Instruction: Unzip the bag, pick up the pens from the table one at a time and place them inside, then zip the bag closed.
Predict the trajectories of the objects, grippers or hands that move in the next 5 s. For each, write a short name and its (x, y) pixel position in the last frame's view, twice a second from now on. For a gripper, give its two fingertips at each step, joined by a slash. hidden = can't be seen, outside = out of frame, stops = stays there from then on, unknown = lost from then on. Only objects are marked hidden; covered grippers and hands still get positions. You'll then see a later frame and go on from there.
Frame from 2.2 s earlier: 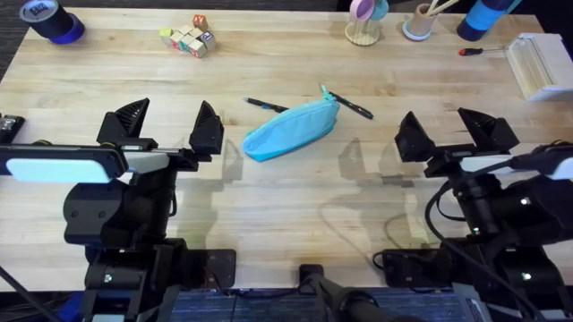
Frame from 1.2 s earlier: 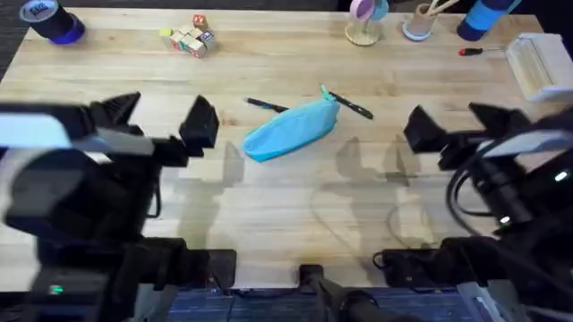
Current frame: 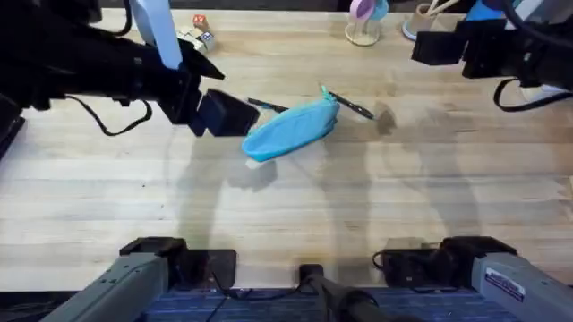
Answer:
robot's left gripper: (224, 76)/(257, 106) (232, 73)/(260, 112) (229, 82)/(255, 122) (247, 100)/(266, 134) (261, 120)/(276, 148) (262, 133)/(270, 146) (264, 137)/(264, 137) stops
robot's right gripper: (422, 42)/(473, 40) (422, 41)/(473, 39) (422, 41)/(473, 39) (422, 41)/(473, 39) (422, 41)/(473, 39) (422, 41)/(473, 39) (414, 34)/(463, 31) (374, 52)/(410, 41) (333, 75)/(366, 56) (328, 76)/(361, 60) (320, 90)/(351, 78)

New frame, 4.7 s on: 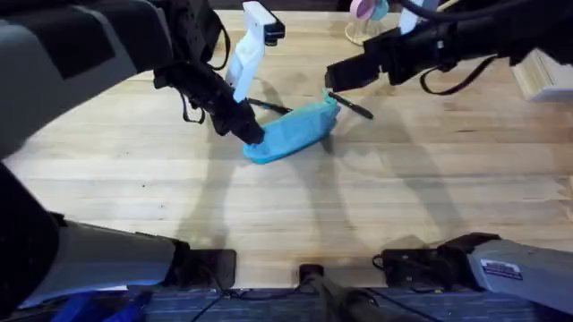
robot's right gripper: (326, 78)/(359, 64) (316, 91)/(345, 81) (312, 96)/(339, 87) (316, 97)/(330, 93) (323, 95)/(323, 95) (322, 95)/(322, 95) (309, 95)/(309, 95) (285, 109)/(286, 109) (260, 122)/(260, 122) (254, 120)/(254, 120) (267, 129)/(294, 97)

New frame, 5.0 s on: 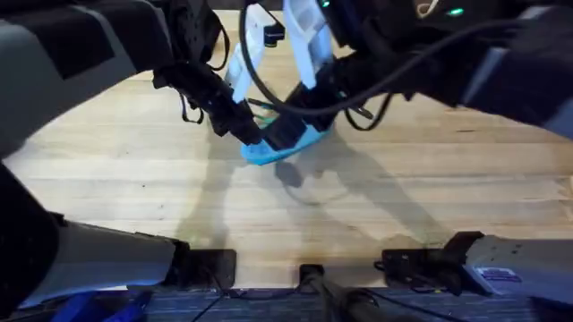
robot's left gripper: (262, 138)/(262, 138) (256, 125)/(270, 152) (252, 125)/(268, 153) (227, 101)/(250, 142) stops
robot's right gripper: (267, 129)/(294, 97) (295, 116)/(326, 87) (302, 110)/(331, 76) (304, 109)/(318, 61) (313, 108)/(308, 91) (305, 112)/(305, 112) (299, 114)/(299, 114) (293, 120)/(293, 120) (296, 133)/(290, 117) (301, 143)/(285, 106) (301, 126)/(293, 83)

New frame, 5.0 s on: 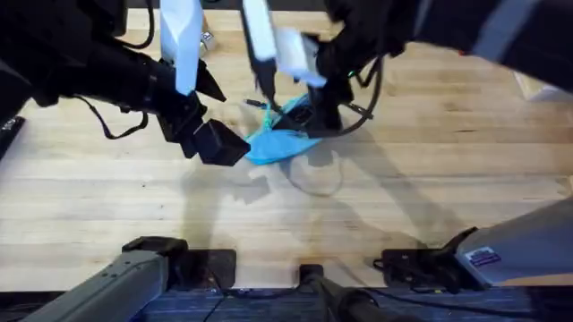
black pen: (350, 105) (350, 105) (350, 105) (350, 105) (350, 105) (350, 105) (350, 105) (351, 101) (352, 99) (361, 77) (353, 74)
robot's right gripper: (301, 126)/(293, 83) (341, 58)/(364, 15) (355, 57)/(382, 19) (359, 65)/(386, 29) (354, 82)/(380, 54) (344, 95)/(369, 74) (339, 103)/(363, 85) (347, 95)/(352, 91) (346, 93)/(346, 93) (353, 67)/(353, 67) (350, 68)/(350, 68)

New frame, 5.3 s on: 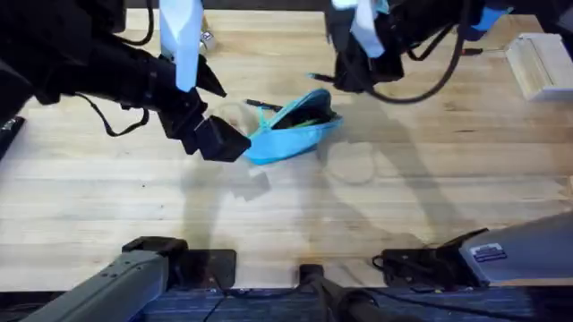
black pen: (340, 81) (328, 102) hidden hidden (307, 123) stops
robot's left gripper: (227, 95)/(251, 136) (227, 95)/(251, 136) (227, 95)/(251, 136) (227, 95)/(251, 136) (227, 95)/(251, 136) (228, 93)/(251, 134) (221, 88)/(246, 129) (176, 71)/(215, 114) (170, 70)/(210, 113) stops
robot's right gripper: (333, 81)/(333, 81) (323, 101)/(323, 101) (309, 117)/(309, 117) (300, 130)/(295, 123) (311, 142)/(283, 110) (301, 129)/(284, 88) (267, 88)/(278, 45) (251, 85)/(269, 49) (243, 96)/(261, 67) (250, 110)/(268, 85) (249, 115)/(266, 88)

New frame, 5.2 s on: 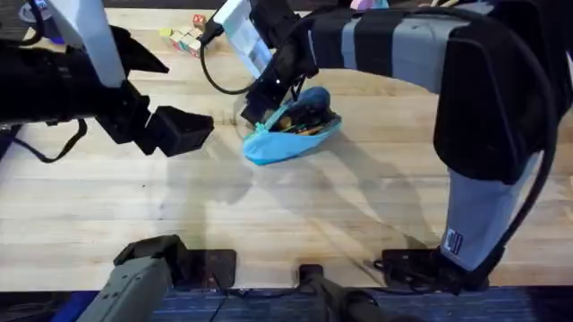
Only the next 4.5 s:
black pen with blue accent: (268, 106) (267, 104) (268, 96) (275, 63) (298, 64) (308, 89) (303, 115) hidden hidden hidden
robot's right gripper: (250, 112)/(265, 89) (258, 98)/(258, 98) (258, 87)/(258, 87) (268, 50)/(268, 50) (279, 41)/(279, 41) (302, 80)/(302, 80) (299, 118)/(299, 118) (279, 133)/(279, 133) (292, 150)/(265, 116) (292, 145)/(269, 107)

